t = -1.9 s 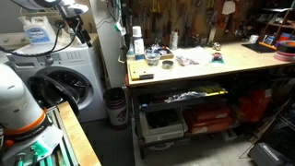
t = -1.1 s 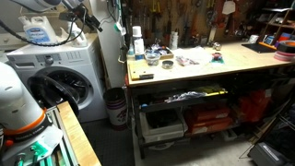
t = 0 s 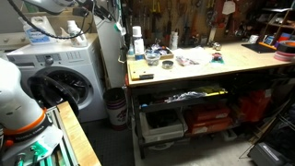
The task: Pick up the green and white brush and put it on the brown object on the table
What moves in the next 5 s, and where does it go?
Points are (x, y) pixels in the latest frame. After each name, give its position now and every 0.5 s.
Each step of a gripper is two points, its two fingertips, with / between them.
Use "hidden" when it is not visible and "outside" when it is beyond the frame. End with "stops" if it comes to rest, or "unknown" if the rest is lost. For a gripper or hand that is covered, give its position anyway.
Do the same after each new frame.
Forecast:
gripper: (112, 20)/(105, 19) (116, 13)/(109, 15) (119, 11)/(112, 12) (122, 10)/(115, 11) (123, 12)/(118, 12) (123, 13)/(120, 13) (122, 13)/(121, 13) (122, 13)/(121, 13) stops

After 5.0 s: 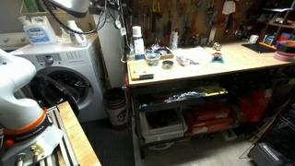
green and white brush: (118, 12) (117, 12) (117, 12) (116, 12) (115, 12) (113, 15) (115, 23) (119, 34) (122, 40) (127, 47) (131, 53)
gripper: (121, 11)/(120, 11) (120, 14)/(119, 14) (119, 10)/(118, 10) (118, 12)/(117, 12) (116, 11)/(115, 11) (115, 18)/(114, 18) (119, 27)/(118, 27) (123, 39)/(122, 39) (123, 40)/(123, 41) (130, 48)/(129, 48) (132, 56)/(132, 56)

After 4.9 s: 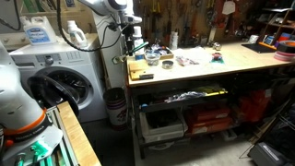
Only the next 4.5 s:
green and white brush: (131, 53) (134, 56) (138, 60) (141, 64) stops
gripper: (132, 56)/(132, 56) (135, 59)/(135, 58) (139, 63)/(138, 62) (141, 66)/(140, 66) (143, 68)/(142, 67) (144, 65)/(143, 61) (142, 56)/(141, 51) (129, 45)/(130, 42) (117, 33)/(120, 31) (105, 27)/(112, 27)

